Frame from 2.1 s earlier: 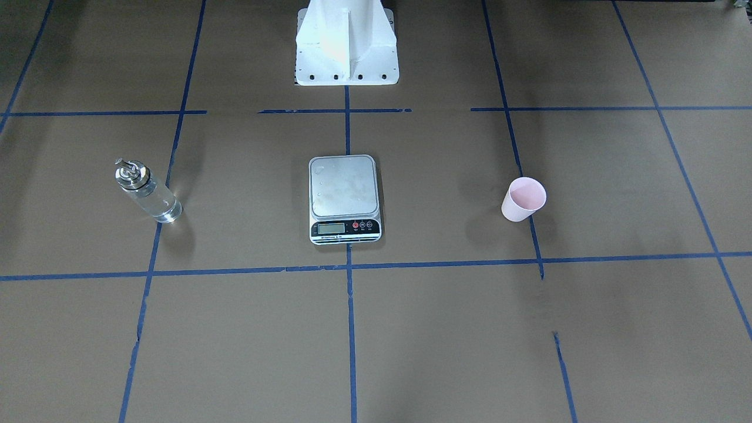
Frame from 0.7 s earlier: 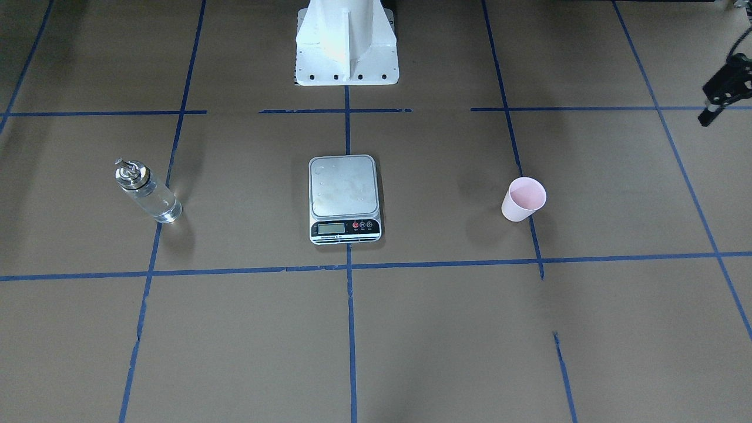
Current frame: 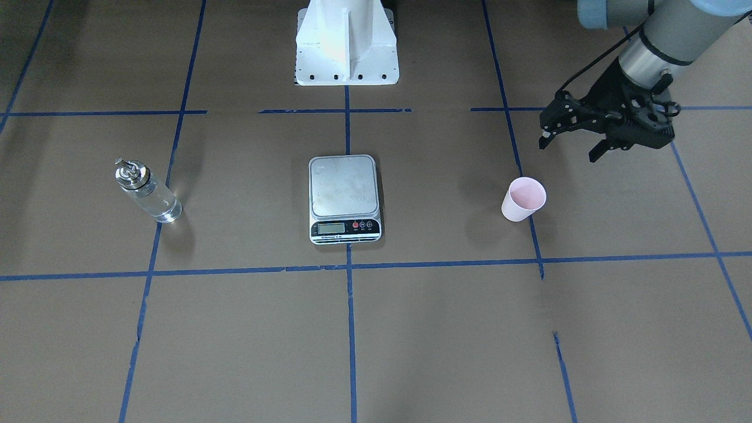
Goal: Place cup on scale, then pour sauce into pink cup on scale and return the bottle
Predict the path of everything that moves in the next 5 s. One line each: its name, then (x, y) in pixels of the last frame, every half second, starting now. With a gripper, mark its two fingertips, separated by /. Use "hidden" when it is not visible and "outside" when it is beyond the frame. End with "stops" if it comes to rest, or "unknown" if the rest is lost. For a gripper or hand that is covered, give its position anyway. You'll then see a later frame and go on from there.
pink cup: (523, 200) (523, 200) (523, 200) (523, 200) (523, 200) (523, 200) (522, 193) (519, 184) (467, 170) (414, 156) (372, 156)
robot's left gripper: (589, 157)/(543, 145) (589, 188)/(546, 187) (584, 201)/(543, 204) (571, 197)/(532, 200) (559, 191)/(521, 194) (555, 191)/(521, 193) (544, 192)/(527, 194) (535, 180)/(534, 180) (520, 152)/(518, 152) (446, 141)/(444, 141) (382, 146)/(380, 147)
robot's right gripper: outside outside outside outside outside outside outside outside outside outside (0, 93)/outside

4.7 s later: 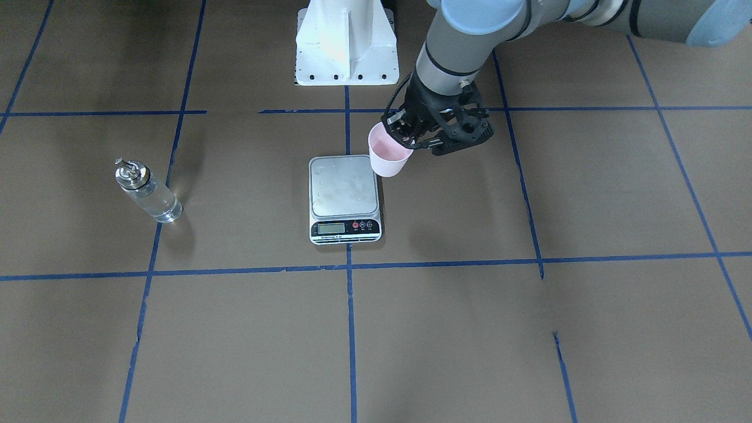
pink cup: (389, 149) (356, 163) (341, 171) stops
robot's left gripper: (410, 142)/(408, 142) (367, 155)/(366, 155) (356, 160)/(355, 161) (355, 167)/(354, 167) (364, 165)/(346, 170) (378, 161)/(337, 171) (393, 160)/(349, 169) (406, 160)/(361, 170) (444, 140)/(397, 147) (466, 133)/(419, 138) (491, 129)/(443, 130)
robot's right gripper: outside (19, 73)/outside (54, 62)/outside (67, 64)/(13, 69) (74, 63)/(20, 68) (99, 66)/(45, 68) (110, 57)/(56, 58) (119, 73)/(68, 76) (133, 106)/(84, 112) (145, 125)/(97, 131) (154, 138)/(108, 142)

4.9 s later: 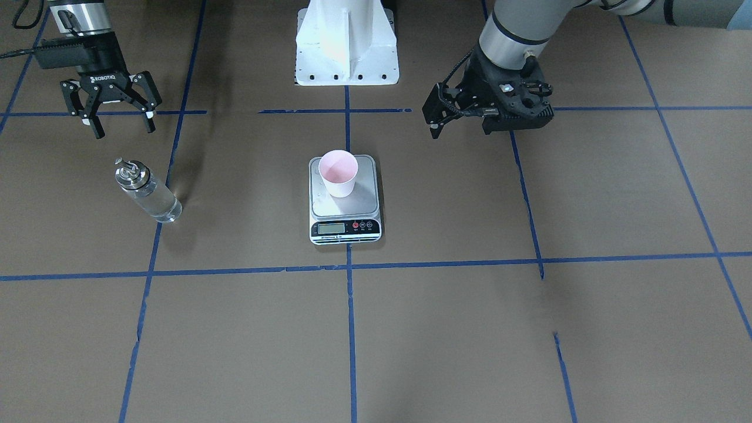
robot's left gripper: (486, 130)/(438, 132) (509, 130)/(461, 131) (520, 133)/(472, 134) (524, 134)/(476, 135) (524, 134)/(476, 135) (524, 134)/(476, 136) (524, 135)/(476, 136) (524, 136)/(476, 137) (524, 136)/(476, 137) (524, 136)/(476, 137) (531, 136)/(482, 136)
robot's right gripper: (152, 135)/(105, 139) (160, 153)/(113, 155) (172, 162)/(126, 164) (169, 173)/(123, 175) (168, 177)/(123, 179) (176, 183)/(130, 185) (174, 190)/(127, 192) (172, 197)/(124, 198) (175, 205)/(128, 206) (174, 208)/(141, 210) (172, 201)/(134, 206)

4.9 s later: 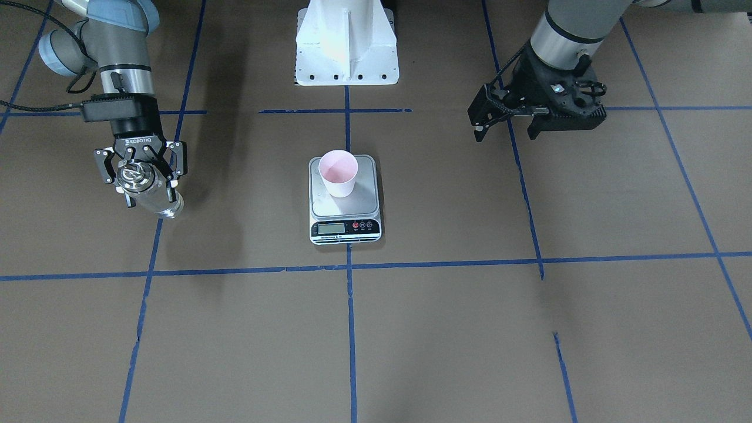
clear glass bottle with metal spout: (152, 189) (169, 186) (186, 183) (199, 179) (208, 176) (219, 175) (235, 177) (250, 180) (262, 181) (258, 177) (255, 168)
robot's left gripper: (527, 136)/(478, 137) (561, 143)/(509, 140) (659, 160)/(599, 150) outside/(697, 166) outside outside outside outside outside stops
robot's right gripper: (171, 203)/(134, 207) (184, 202)/(143, 207) (199, 200)/(157, 204) (227, 196)/(188, 198) (232, 192)/(196, 191) (236, 190)/(201, 188) (260, 186)/(230, 183) (277, 195)/(250, 191) (278, 197)/(254, 190) (271, 194)/(253, 183) (266, 187)/(255, 172)

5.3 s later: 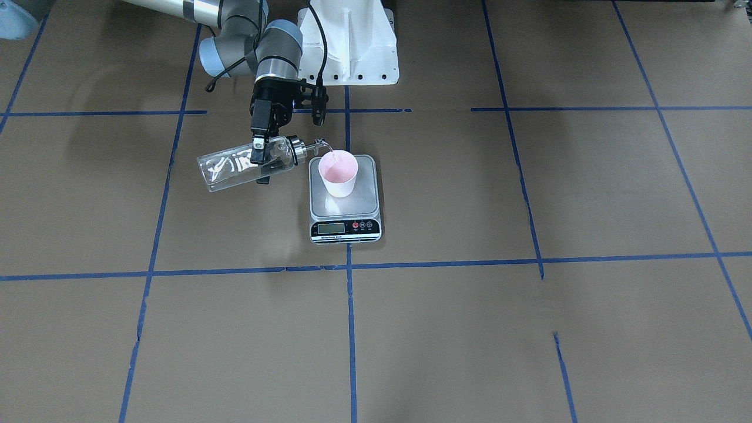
clear glass bottle with metal spout: (253, 163) (248, 159) (244, 154) (242, 150) (241, 149) (243, 153) (244, 157) (249, 156) (255, 155) (261, 153) (229, 170)
robot's right gripper: (261, 184)/(256, 167) (254, 182)/(253, 163) (246, 178)/(249, 158) (242, 176)/(248, 155) (243, 172)/(247, 151) (247, 176)/(245, 155) (257, 181)/(247, 163) (269, 184)/(250, 169) (282, 177)/(254, 166) (282, 169)/(248, 162) (263, 177)/(226, 174)

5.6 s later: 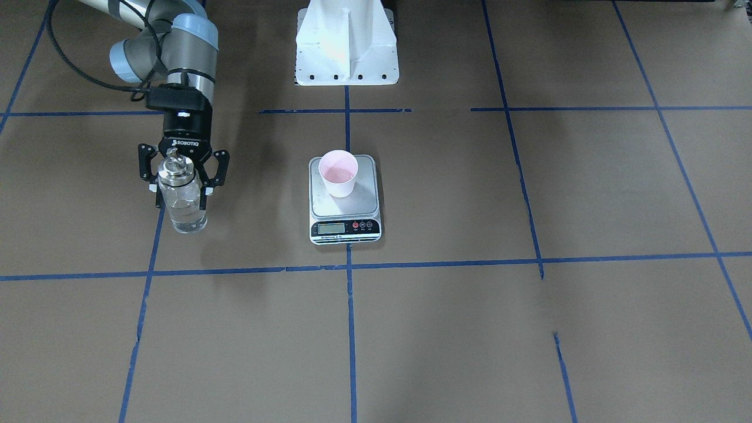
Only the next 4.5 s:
clear glass bottle with metal spout: (182, 194) (147, 208) (139, 209) (134, 208) (130, 208) (135, 206) (141, 205) (145, 205) stops
robot's right gripper: (198, 211)/(160, 209) (159, 227)/(123, 223) (153, 227)/(120, 223) (141, 226)/(108, 222) (143, 225)/(110, 221) (150, 223)/(118, 220) (156, 221)/(124, 218) (157, 222)/(124, 218) (160, 220)/(122, 216) (165, 215)/(119, 210)

